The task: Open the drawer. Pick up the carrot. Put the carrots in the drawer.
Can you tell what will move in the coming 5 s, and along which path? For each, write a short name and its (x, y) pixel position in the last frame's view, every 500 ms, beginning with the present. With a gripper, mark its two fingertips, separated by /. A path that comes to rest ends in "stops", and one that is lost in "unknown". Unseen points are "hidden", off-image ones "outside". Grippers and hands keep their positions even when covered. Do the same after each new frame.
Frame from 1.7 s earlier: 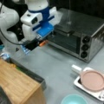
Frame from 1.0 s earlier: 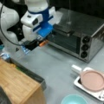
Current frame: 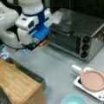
gripper: (35, 45)/(44, 36) (34, 49)/(44, 40) (33, 55)/(44, 45) (33, 63)/(43, 53) (32, 66)/(43, 55) (31, 68)/(42, 58) (31, 69)/(41, 59) (31, 72)/(41, 62) (31, 74)/(41, 64) (32, 75)/(42, 65) (34, 74)/(44, 64)

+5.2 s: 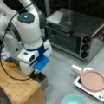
gray drawer: (23, 78) (25, 77) (26, 75) (28, 73) (29, 72) (30, 71) stops
gripper: (36, 73)/(45, 63) (37, 72)/(47, 62) (39, 70)/(49, 61) (41, 66)/(50, 58) (42, 65)/(51, 57) (43, 65)/(52, 57) (43, 65)/(53, 57) (43, 65)/(53, 57) (41, 66)/(51, 58) (39, 63)/(49, 55) (38, 57)/(48, 49)

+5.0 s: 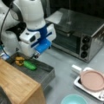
gripper: (38, 57)/(48, 49) (41, 58)/(52, 50) (49, 61)/(61, 52) (57, 65)/(68, 56) (56, 72)/(69, 62) (61, 83)/(74, 72) (67, 95)/(81, 84) (69, 102)/(83, 92) outside/(83, 96) outside/(83, 100) outside/(82, 102)

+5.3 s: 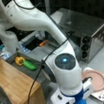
gripper: outside/(83, 102) outside outside/(83, 102) outside/(82, 102) outside/(81, 102) outside/(82, 102) outside outside outside outside/(82, 102) outside/(83, 102)

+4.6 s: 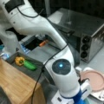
orange toy carrot: hidden hidden hidden hidden hidden hidden hidden hidden hidden (65, 51) (59, 48)
gripper: outside/(82, 102) outside/(83, 102) outside/(83, 102) outside outside outside/(79, 102) (68, 97)/(74, 91) (64, 82)/(70, 77) (64, 70)/(69, 64) (67, 55)/(70, 49) (61, 50)/(61, 44)

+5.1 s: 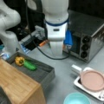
orange toy carrot: (58, 47) (45, 48) (42, 52) (39, 56) (36, 60) (36, 63) (35, 66) (34, 68) (36, 69) (39, 70) (39, 72)
gripper: (58, 49)/(58, 43) (45, 51)/(44, 45) (45, 51)/(42, 46) (44, 54)/(39, 50) (39, 63)/(35, 59) (38, 65)/(34, 61) (39, 68)/(34, 64) (38, 70)/(33, 66) (39, 71)/(35, 67) (44, 72)/(39, 69) (46, 74)/(38, 68)

